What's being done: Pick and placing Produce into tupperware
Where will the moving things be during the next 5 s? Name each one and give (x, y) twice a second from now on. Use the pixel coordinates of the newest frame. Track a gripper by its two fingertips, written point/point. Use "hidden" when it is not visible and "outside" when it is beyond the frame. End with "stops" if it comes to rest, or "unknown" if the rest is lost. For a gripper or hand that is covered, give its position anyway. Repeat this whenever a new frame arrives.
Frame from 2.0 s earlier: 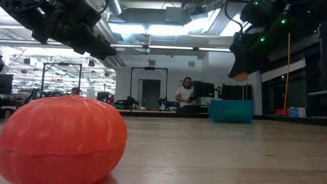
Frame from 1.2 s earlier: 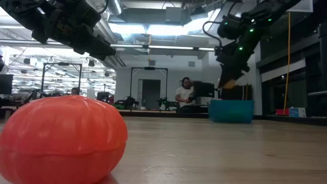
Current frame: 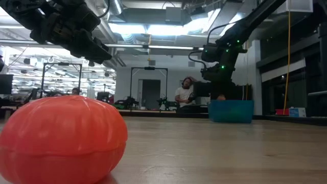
robot's left gripper: (110, 58)/(109, 57) (110, 58)/(109, 58) (112, 55)/(110, 54) (111, 54)/(108, 52) (112, 55)/(108, 52) (111, 54)/(108, 52) (96, 51)/(96, 51) (77, 27)/(76, 26) (86, 48)/(81, 47) (92, 46)/(89, 45) (104, 49)/(81, 42)
robot's right gripper: (212, 103)/(216, 103) (211, 98)/(217, 100) (214, 59)/(220, 63) (222, 60)/(223, 69) (224, 67)/(226, 76) (222, 63)/(223, 71) (222, 61)/(222, 70) (222, 59)/(222, 69) (222, 59)/(222, 70) stops

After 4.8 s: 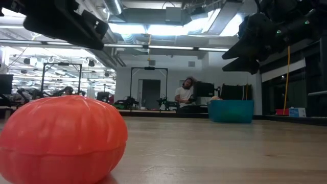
robot's left gripper: (99, 47)/(88, 44) (115, 58)/(96, 53) (114, 60)/(93, 57) (125, 58)/(102, 55) (133, 12)/outside (145, 28)/(114, 13) (144, 7)/outside (128, 26)/outside (110, 76)/(38, 46) (105, 97)/(17, 80) (96, 118)/(12, 133)
robot's right gripper: (222, 58)/(222, 70) (223, 57)/(222, 69) (223, 57)/(222, 69) (224, 56)/(223, 69) (224, 56)/(223, 69) (228, 57)/(225, 70) (232, 60)/(227, 73) (234, 58)/(228, 72) (236, 62)/(230, 75) stops

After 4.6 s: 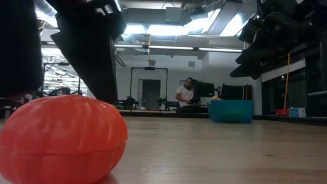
orange toy pumpkin: (62, 141) (66, 140) (70, 139) (74, 139) (111, 76) (147, 14) (162, 16) (171, 36) (180, 55) (185, 55) (189, 51)
robot's left gripper: (104, 98)/(15, 84) (97, 123)/(14, 143) (102, 147)/outside (99, 152)/outside (94, 147)/(59, 162) (148, 37)/(147, 16) (174, 18)/outside (174, 61)/(174, 54) (186, 68)/(185, 59) (194, 61)/(192, 50) (193, 61)/(192, 49)
robot's right gripper: (237, 62)/(230, 76) (237, 62)/(230, 76) (237, 63)/(231, 76) (240, 68)/(234, 80) (241, 68)/(234, 81) (242, 70)/(236, 82) (250, 71)/(240, 84) (248, 36)/(229, 50) (238, 51)/(223, 47) (233, 48)/(220, 43) (211, 49)/(198, 40)

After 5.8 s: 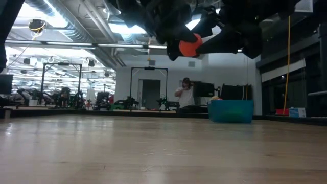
orange toy pumpkin: (191, 45) (191, 44) (192, 43) (192, 43) (192, 43) (195, 43) (212, 34) (228, 31) (238, 34) (248, 36) (251, 49)
robot's left gripper: (197, 54)/(194, 41) (197, 53)/(194, 40) (198, 52)/(195, 39) (198, 52)/(195, 39) (198, 55)/(195, 39) (191, 51)/(186, 35) (178, 40)/(170, 24) (164, 34)/(154, 20) (139, 39)/(130, 28) (137, 45)/(130, 36) (137, 46)/(131, 38)
robot's right gripper: (196, 52)/(185, 41) (190, 56)/(183, 46) (190, 53)/(182, 44) (189, 52)/(182, 43) (189, 52)/(183, 46) (190, 53)/(184, 47) (206, 48)/(200, 44) (232, 36)/(227, 37) (240, 38)/(236, 41) (242, 38)/(240, 42) (242, 52)/(247, 53)

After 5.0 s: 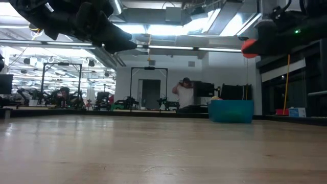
orange toy pumpkin: (251, 49) (248, 52) (243, 49) (237, 60) (231, 73) (229, 85) (232, 94) (231, 98) (233, 102) hidden hidden
robot's left gripper: (137, 46)/(131, 38) (137, 46)/(131, 38) (136, 48)/(131, 39) (134, 53)/(128, 45) (133, 54)/(128, 46) (131, 59)/(126, 50) (132, 58)/(126, 50) (132, 58)/(126, 50) (132, 58)/(126, 50) (132, 58)/(126, 50) (131, 44)/(125, 35)
robot's right gripper: (242, 52)/(247, 53) (241, 56)/(246, 57) (238, 55)/(241, 55) (237, 66)/(237, 67) (232, 79)/(232, 81) (232, 90)/(231, 92) (234, 99)/(233, 101) (231, 99)/(230, 102) (226, 103)/(226, 106) (224, 101)/(224, 105) (225, 84)/(225, 88)

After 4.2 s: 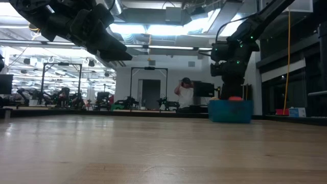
robot's left gripper: (132, 58)/(126, 50) (133, 56)/(127, 48) (122, 36)/(117, 27) (95, 15)/(88, 2) (92, 41)/(85, 30) (92, 51)/(87, 42) (92, 54)/(87, 46) stops
robot's right gripper: (223, 101)/(224, 104) (227, 102)/(227, 106) (227, 61)/(225, 69) (254, 22)/(243, 35) (278, 13)/(258, 28) (282, 21)/(258, 36) (290, 34)/(262, 45) (290, 36)/(262, 46) (289, 33)/(262, 49) (279, 36)/(257, 52) (270, 41)/(253, 55)

